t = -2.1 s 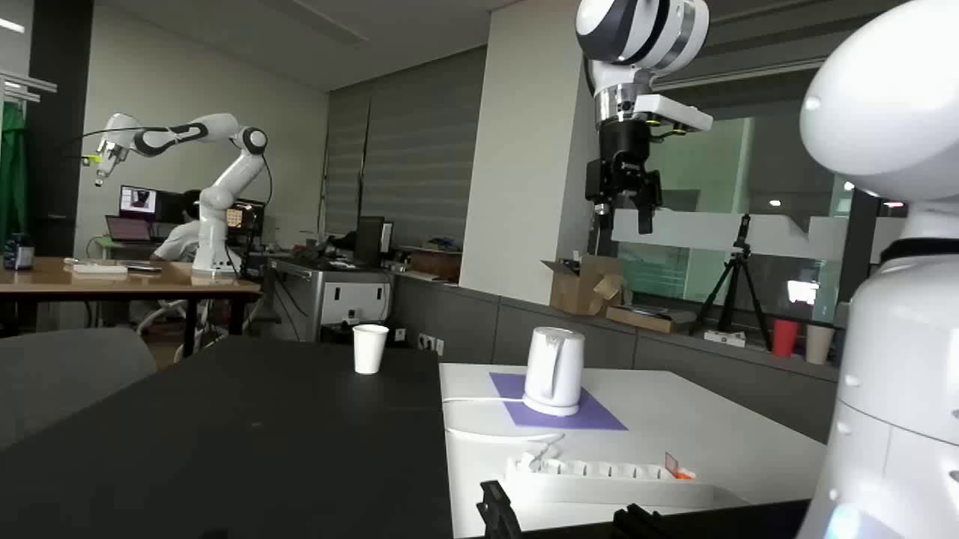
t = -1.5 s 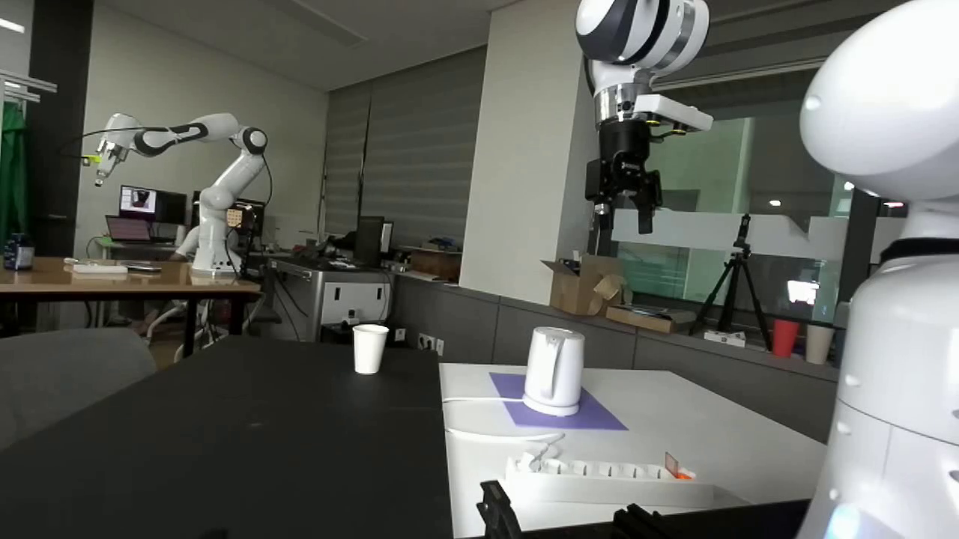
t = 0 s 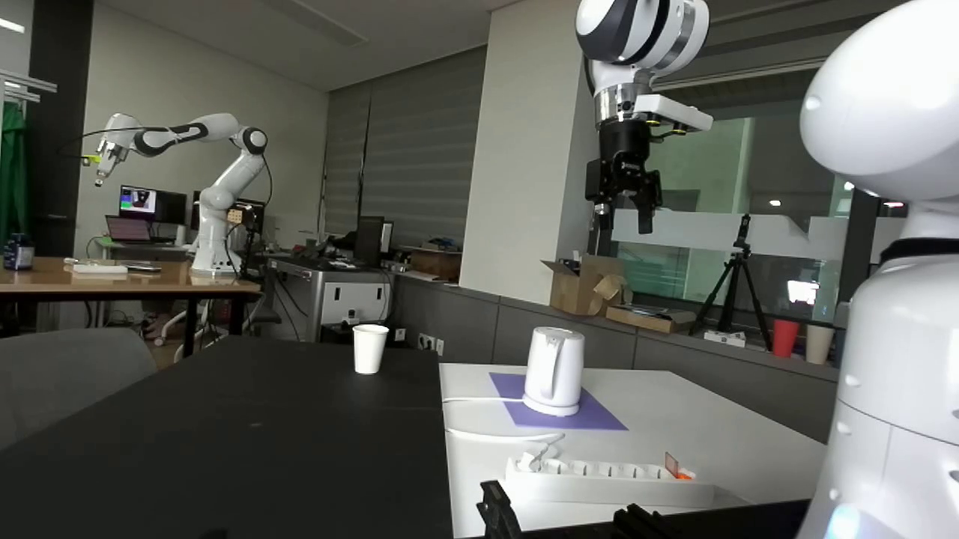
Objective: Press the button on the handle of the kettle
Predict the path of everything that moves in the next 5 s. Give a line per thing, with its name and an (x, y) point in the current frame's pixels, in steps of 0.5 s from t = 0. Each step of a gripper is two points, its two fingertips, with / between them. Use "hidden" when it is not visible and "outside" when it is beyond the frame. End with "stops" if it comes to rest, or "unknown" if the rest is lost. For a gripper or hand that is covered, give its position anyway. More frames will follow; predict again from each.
gripper: (643, 233)/(607, 230) (641, 234)/(606, 231) (622, 247)/(591, 243) (593, 267)/(574, 265) (569, 284)/(566, 283) (564, 299)/(564, 299) (563, 298)/(563, 298) (563, 300)/(563, 300) (556, 315)/(556, 315) (549, 333)/(548, 333) (547, 341)/(546, 341)

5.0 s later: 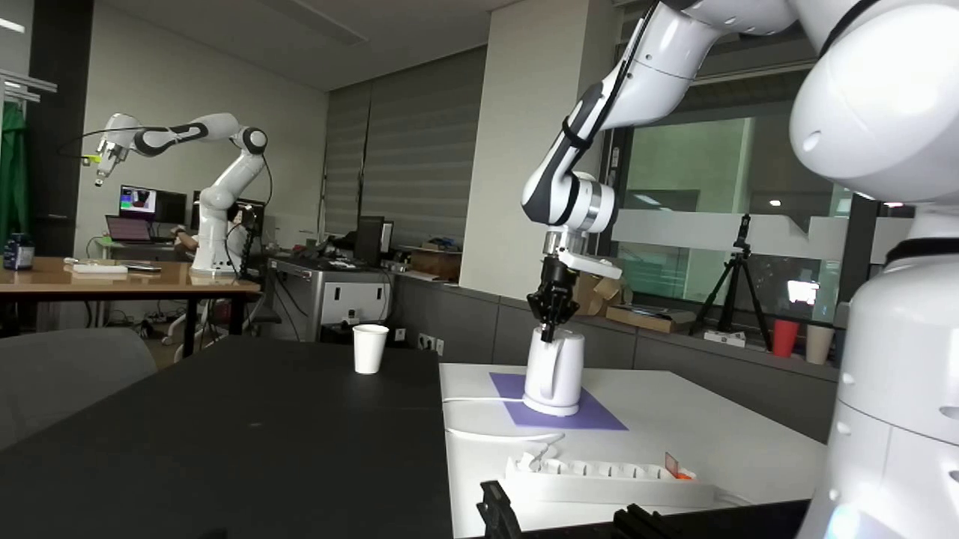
gripper: (547, 341)/(546, 341) (549, 342)/(549, 341) (554, 344)/(554, 344) (553, 345)/(553, 345) (550, 347)/(550, 347) (553, 329)/(552, 329) (560, 310)/(560, 310) (559, 311)/(556, 311) (571, 304)/(550, 305) (577, 297)/(545, 298) (579, 300)/(547, 300)

